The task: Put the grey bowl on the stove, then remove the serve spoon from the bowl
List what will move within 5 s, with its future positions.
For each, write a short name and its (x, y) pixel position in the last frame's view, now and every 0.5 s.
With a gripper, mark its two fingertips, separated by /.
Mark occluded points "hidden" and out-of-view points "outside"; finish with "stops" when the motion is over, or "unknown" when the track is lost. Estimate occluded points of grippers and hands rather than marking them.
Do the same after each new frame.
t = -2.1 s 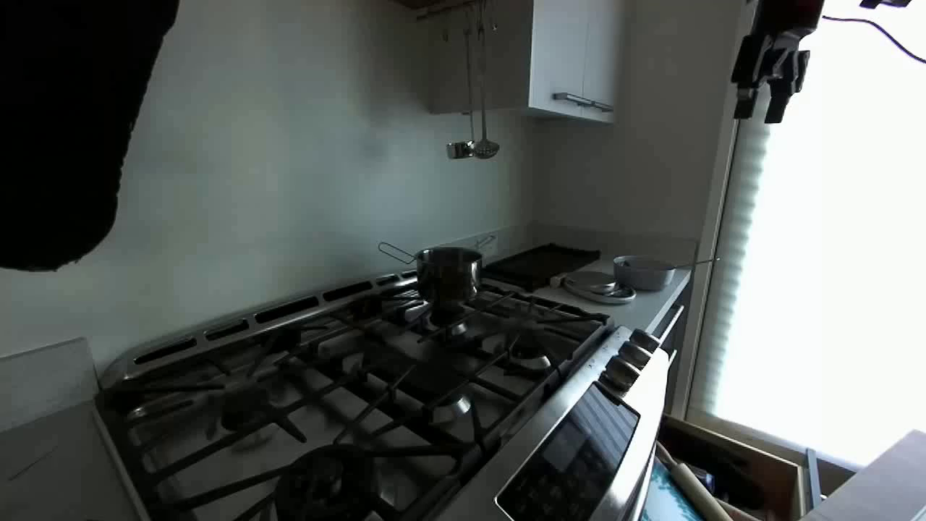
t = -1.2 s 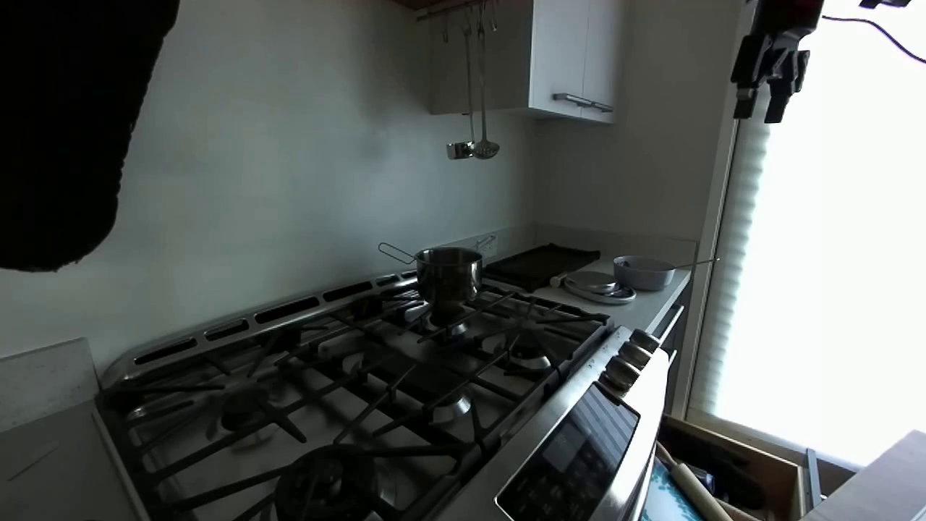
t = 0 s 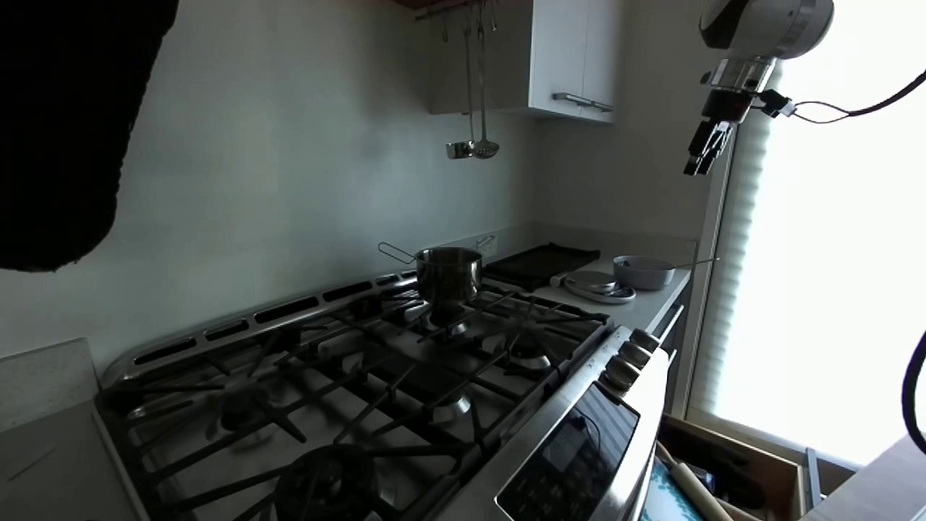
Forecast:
gripper: (701, 175)/(690, 176) (695, 178)/(684, 179) (695, 194)/(685, 197) (691, 225)/(686, 236) (667, 247)/(674, 261) (665, 248)/(673, 262) (655, 248)/(663, 263) (645, 258)/(653, 273) (641, 267)/(648, 282) (638, 277)/(641, 284) (639, 282)/(639, 283)

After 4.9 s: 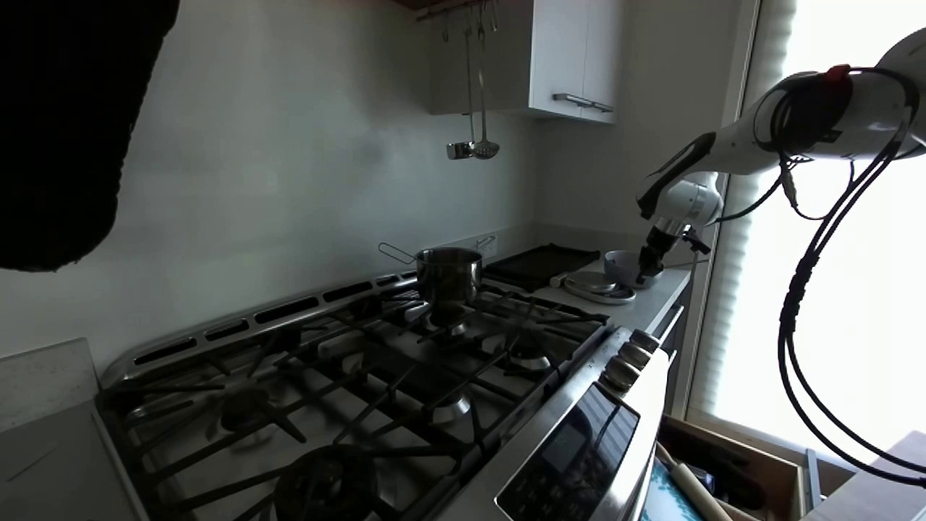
grey bowl: (632, 269) (630, 269) (621, 259) (617, 249) (618, 252) (616, 254) (611, 255) (610, 249) (603, 251) (575, 260) (534, 269)
metal serving spoon: (658, 266) (654, 265) (646, 254) (643, 243) (644, 241) (640, 242) (632, 243) (628, 237) (621, 240) (591, 249) (548, 259)
gripper: (639, 282)/(639, 283) (637, 282)/(638, 283) (630, 271)/(631, 272) (627, 261)/(628, 262) (635, 259)/(637, 260) (642, 263)/(644, 264) (633, 265)/(635, 266) (632, 261)/(634, 262) (635, 267)/(637, 268) (615, 277)/(618, 278) (571, 274)/(575, 275)

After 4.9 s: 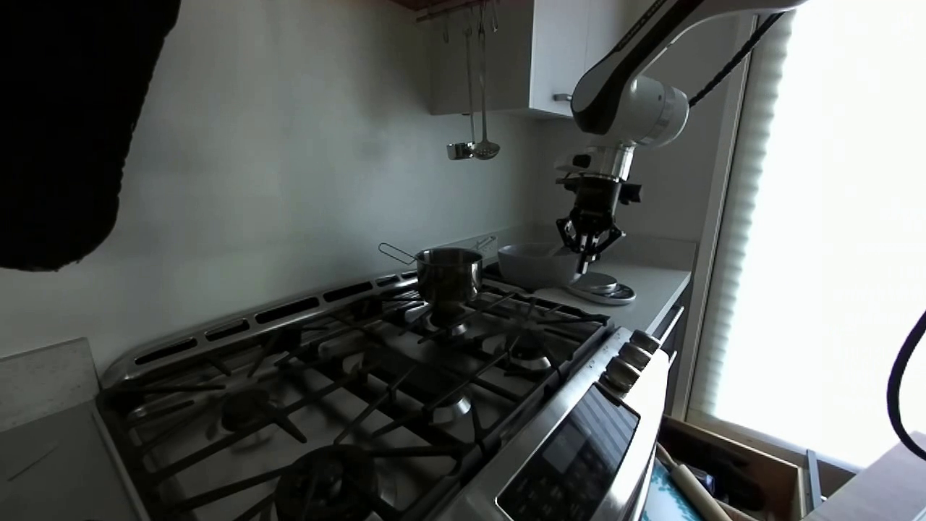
grey bowl: (540, 266) (495, 289) (472, 309) (477, 323) (473, 334) (469, 345) (466, 353) stops
metal serving spoon: (554, 256) (508, 277) (482, 295) (485, 308) (480, 315) (474, 322) stops
gripper: (577, 273)/(580, 273) (533, 295)/(537, 296) (525, 319)/(529, 320) (532, 329)/(536, 329) (529, 352)/(533, 353) (519, 354)/(523, 355) (516, 363)/(520, 364) (515, 362)/(520, 363) (497, 351)/(533, 359) (476, 317)/(530, 331) (467, 278)/(522, 291)

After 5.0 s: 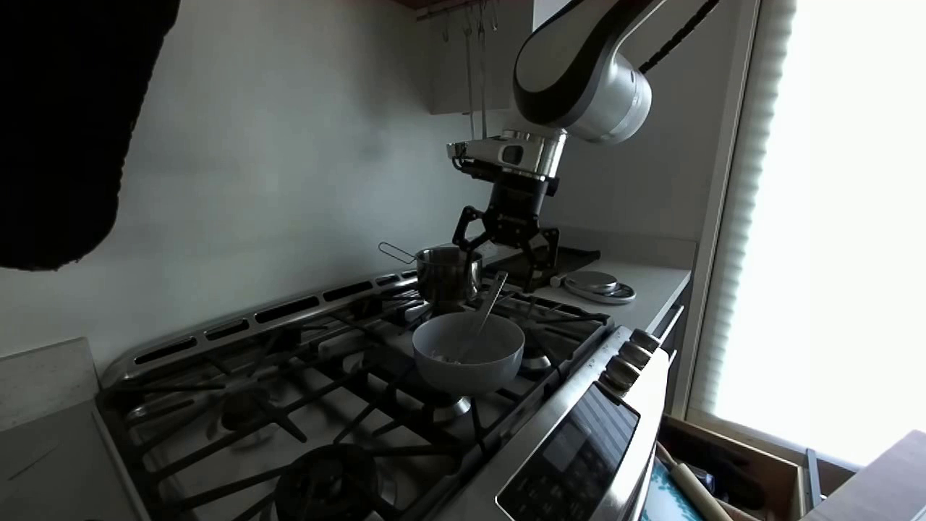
metal serving spoon: (475, 326) (475, 326) (475, 326) (475, 326) (475, 326) (473, 326) (469, 328) (459, 315) (473, 253) (545, 208) (602, 200)
gripper: (467, 278)/(522, 291) (474, 306)/(528, 311) (461, 323)/(514, 327) (459, 333)/(500, 335) (462, 340)/(487, 340) (457, 341)/(486, 341) (465, 340)/(474, 340) (462, 324)/(464, 324) (475, 258)/(477, 259) (551, 200)/(553, 201) (606, 209)/(608, 210)

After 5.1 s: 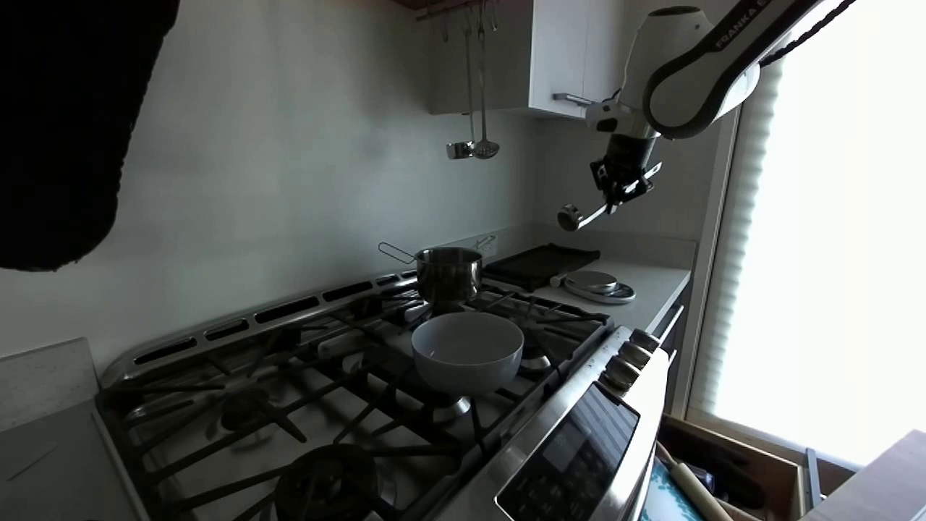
metal serving spoon: (606, 203) (608, 199) (639, 205) (625, 240) (611, 275) (611, 275) (608, 280) (602, 287) (594, 293) (587, 298) (586, 297)
gripper: (607, 211)/(608, 212) (606, 205)/(608, 206) (629, 217)/(630, 218) (611, 273)/(612, 274) (602, 284)/(602, 285) (601, 284)/(601, 285) (599, 291)/(600, 292) (591, 300)/(592, 301) (581, 309)/(582, 310) stops

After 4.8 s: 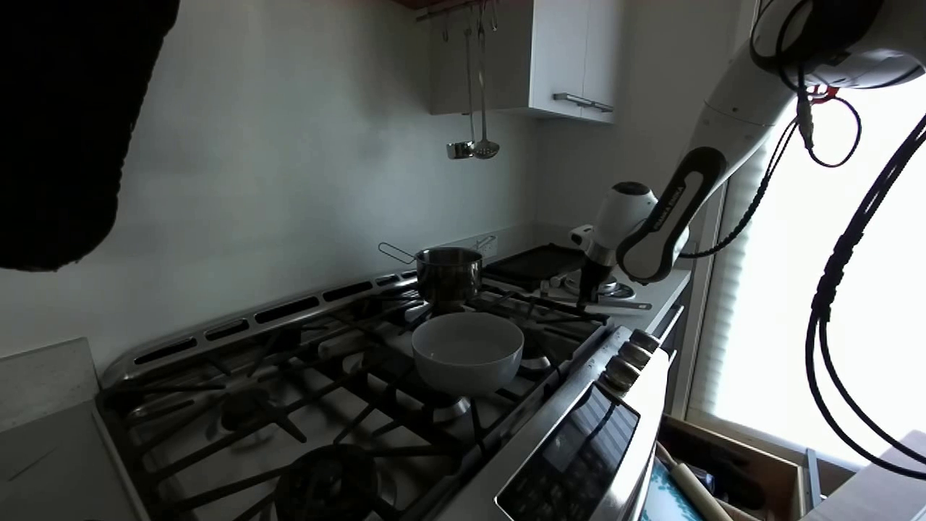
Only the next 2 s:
gripper: (579, 307)/(579, 308) (579, 307)/(579, 308) (578, 304)/(579, 308) (577, 299)/(580, 308) (587, 271)/(593, 288)

